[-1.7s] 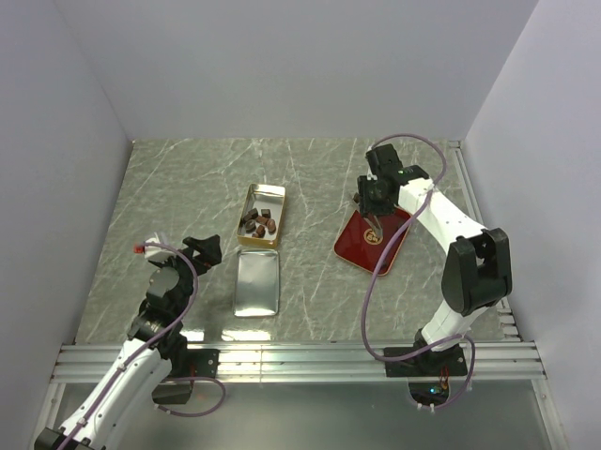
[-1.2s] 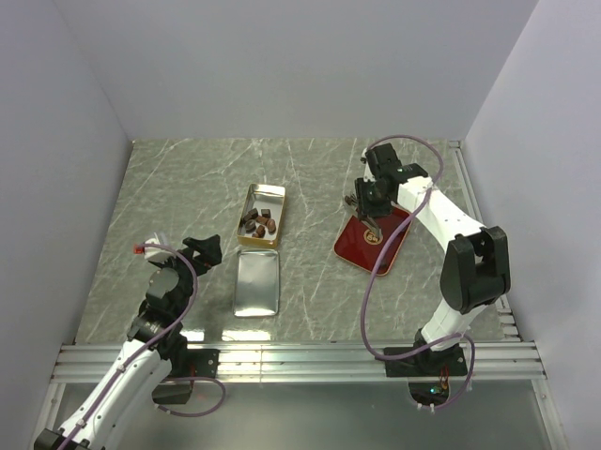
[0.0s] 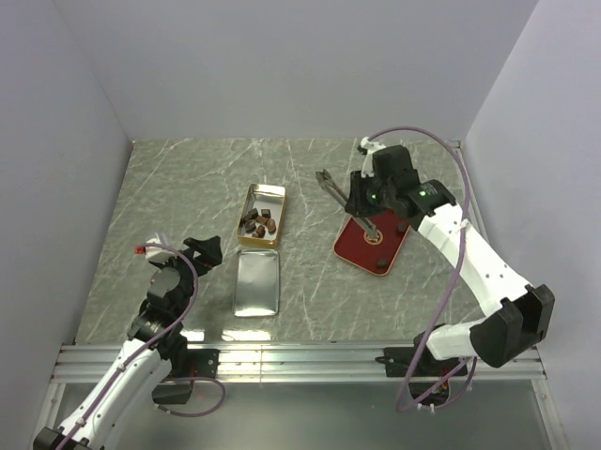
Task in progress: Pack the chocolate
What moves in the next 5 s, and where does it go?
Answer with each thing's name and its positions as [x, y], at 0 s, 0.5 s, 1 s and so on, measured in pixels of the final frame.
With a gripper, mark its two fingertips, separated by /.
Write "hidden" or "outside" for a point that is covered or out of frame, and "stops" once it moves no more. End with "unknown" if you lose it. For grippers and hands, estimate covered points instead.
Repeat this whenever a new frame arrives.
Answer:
metal tongs: [347, 204] [309, 218] [294, 225] [294, 227] [304, 227] [320, 226] [348, 232] [382, 243] [375, 245] [351, 245] [323, 250]
brown chocolate piece: [323, 176] [280, 192] [264, 201] [266, 208] [268, 215] [270, 222] stops
robot's right gripper: [346, 209]/[353, 208] [304, 228]/[310, 225] [294, 233]/[300, 231] [294, 233]/[300, 231] [292, 234]/[304, 229] [300, 225]/[312, 221] [346, 240]/[359, 238] [382, 248]/[395, 249] [372, 247]/[383, 248] [345, 248]/[356, 249] [318, 253]/[329, 253]

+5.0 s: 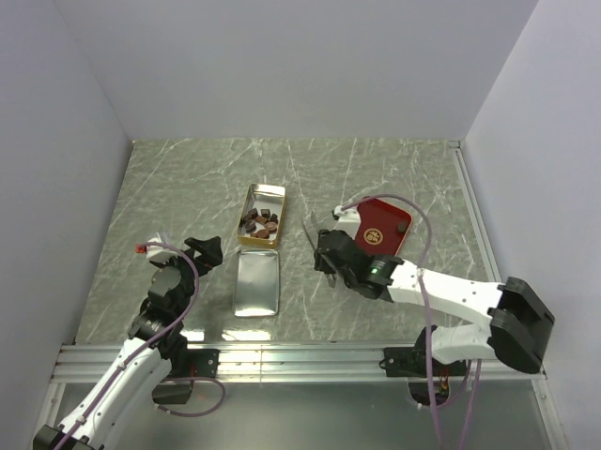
metal tongs: [321, 250] [305, 260] [308, 249] [311, 239] stops
robot's left gripper: [193, 248]/[217, 237] [193, 248]/[217, 237] [193, 248]/[217, 237] [193, 249]/[217, 238] [193, 249]/[217, 238] [196, 254]/[220, 243] [215, 250]/[242, 242] [228, 254]/[249, 250] [226, 269]/[241, 266] [239, 273]/[239, 273] [245, 280]/[245, 280]
robot's right gripper: [316, 253]/[327, 253] [300, 263]/[311, 263] [303, 252]/[314, 253] [307, 241]/[318, 242] [301, 241]/[320, 242] [300, 235]/[324, 234] [333, 221]/[357, 222] [347, 232]/[369, 233] [347, 236]/[367, 235] [350, 239]/[370, 237] [351, 240]/[371, 238]

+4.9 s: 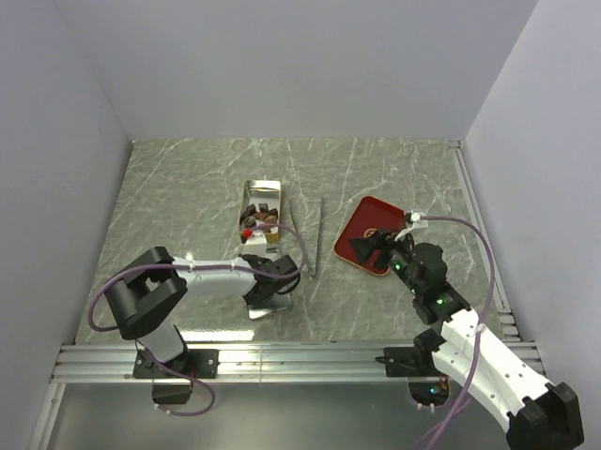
bear-print tin lid with silver inside: [266, 282] [276, 273] [285, 261] [293, 262] [296, 264] [296, 265] [291, 265] [288, 259] [301, 247] [311, 260] [312, 273]
robot's left gripper: [242, 278]/[242, 278] [252, 267]/[252, 267] [259, 253]/[259, 253] [270, 252]/[270, 252] [271, 256]/[275, 257] [263, 258]/[284, 266] [279, 271]/[287, 277] [279, 274]/[281, 275] [288, 248]/[290, 249] [289, 265]/[290, 268] [293, 275]/[294, 277]
robot's right gripper: [350, 238]/[370, 237] [344, 248]/[362, 243] [321, 268]/[333, 258] [305, 276]/[316, 264] [303, 270]/[305, 268] [302, 267]/[303, 266] [299, 268]/[299, 267] [302, 262]/[311, 251] [335, 246]/[351, 231] [346, 243]/[361, 214] [322, 263]/[329, 236]

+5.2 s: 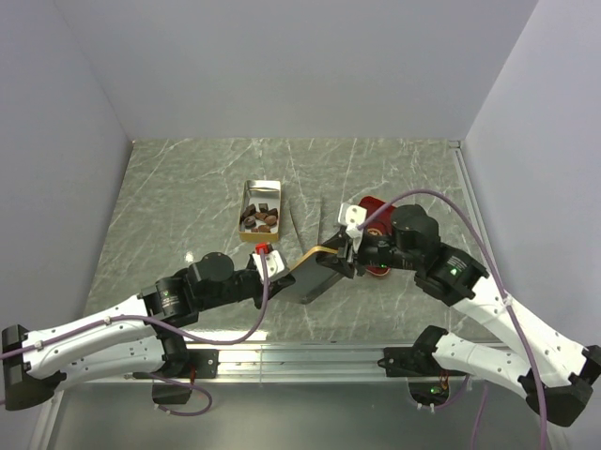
bear-print tin lid with silver inside: [311, 275] [306, 266] [301, 258] [295, 251] [284, 247] [284, 253] [295, 248] [286, 234] [267, 221] [263, 211] [269, 207]
robot's left gripper: [293, 277]/[295, 279] [282, 257]/[296, 284] [261, 248]/[282, 263] [268, 255]/[283, 247] [274, 250]/[292, 232] [278, 255]/[297, 236] [299, 244]/[301, 241] [288, 236]/[289, 234] [257, 217]/[258, 216] [263, 214]/[264, 213] [266, 211]/[268, 212]
robot's right gripper: [317, 261]/[320, 246] [319, 259]/[320, 256] [311, 253]/[313, 250] [311, 248]/[313, 245] [310, 252]/[312, 250] [297, 264]/[300, 262] [299, 263]/[302, 260] [293, 267]/[314, 249] [308, 272]/[332, 251] [318, 224]/[337, 212] [300, 218]/[309, 211]

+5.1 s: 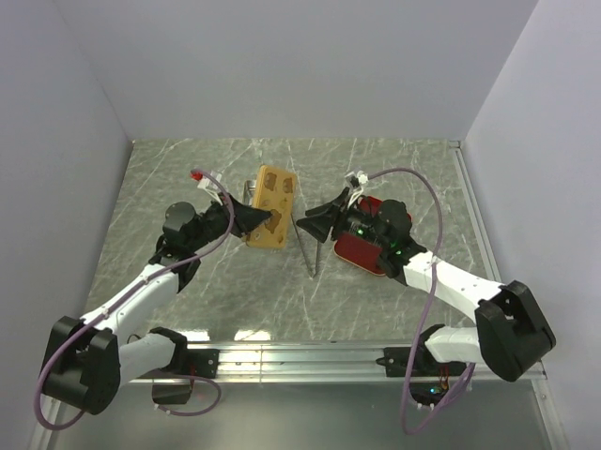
bear-print tin lid with silver inside: [271, 207] [275, 204] [276, 207] [274, 215] [275, 223] [276, 224] [302, 224] [342, 235] [355, 238] stops
robot's left gripper: [269, 212]/[270, 212] [270, 211]/[271, 212] [272, 215]/[273, 216] [270, 219]/[272, 220] [275, 227]/[275, 228] [273, 225]/[277, 231] [247, 218]/[265, 218] [239, 219]/[259, 216] [226, 216]/[249, 213] [222, 220]/[246, 217] [221, 221]/[245, 217]
robot's right gripper: [297, 221]/[305, 212] [292, 222]/[300, 211] [294, 217]/[296, 212] [290, 223]/[290, 221] [287, 232]/[288, 228] [288, 231]/[288, 229] [288, 210]/[288, 210] [284, 194]/[284, 194] [306, 211]/[321, 209] [333, 239]/[347, 241] [332, 248]/[347, 246]

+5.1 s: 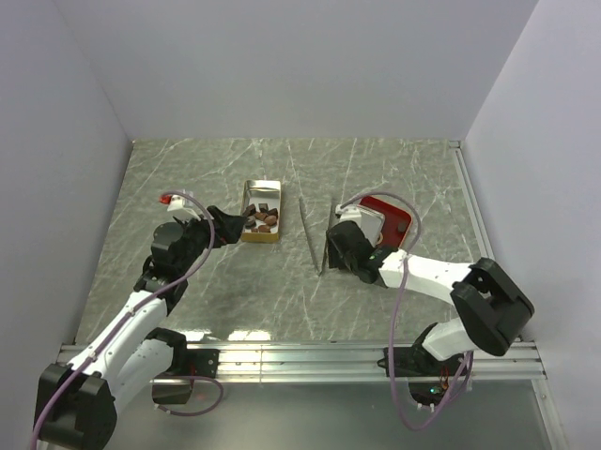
bear-print tin lid with silver inside: [357, 238] [363, 245] [364, 251] [340, 241] [298, 253] [278, 267] [276, 272] [278, 264] [273, 221] [272, 206] [275, 204]
robot's left gripper: [221, 220]/[245, 217] [221, 221]/[245, 218] [222, 221]/[246, 218] [239, 220]/[258, 232] [247, 226]/[260, 259] [268, 238]/[272, 275] [279, 259]/[279, 276] [285, 267]/[285, 269] [275, 200]/[276, 201] [274, 189]/[275, 189] [278, 188]/[279, 188]
robot's right gripper: [331, 255]/[344, 253] [330, 256]/[334, 255] [332, 254]/[332, 254] [312, 232]/[312, 232] [280, 254]/[280, 254] [273, 268]/[273, 268] [270, 267]/[270, 267] [275, 234]/[276, 225] [313, 205]/[321, 187] [302, 196]/[310, 188] [296, 202]/[298, 195]

